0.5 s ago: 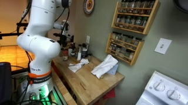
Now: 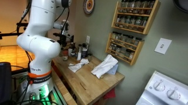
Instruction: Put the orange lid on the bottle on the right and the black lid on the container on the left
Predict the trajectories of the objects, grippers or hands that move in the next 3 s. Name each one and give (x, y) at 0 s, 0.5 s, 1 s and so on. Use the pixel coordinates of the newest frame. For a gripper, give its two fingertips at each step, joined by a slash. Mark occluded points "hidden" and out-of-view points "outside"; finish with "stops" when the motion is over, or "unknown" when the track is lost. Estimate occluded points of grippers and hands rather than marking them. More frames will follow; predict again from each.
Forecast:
gripper: (63, 50)/(60, 49) (62, 49)/(59, 48) (62, 50)/(59, 49) (62, 50)/(59, 48) (61, 50)/(59, 48) (62, 49)/(58, 47) (62, 44)/(57, 42)

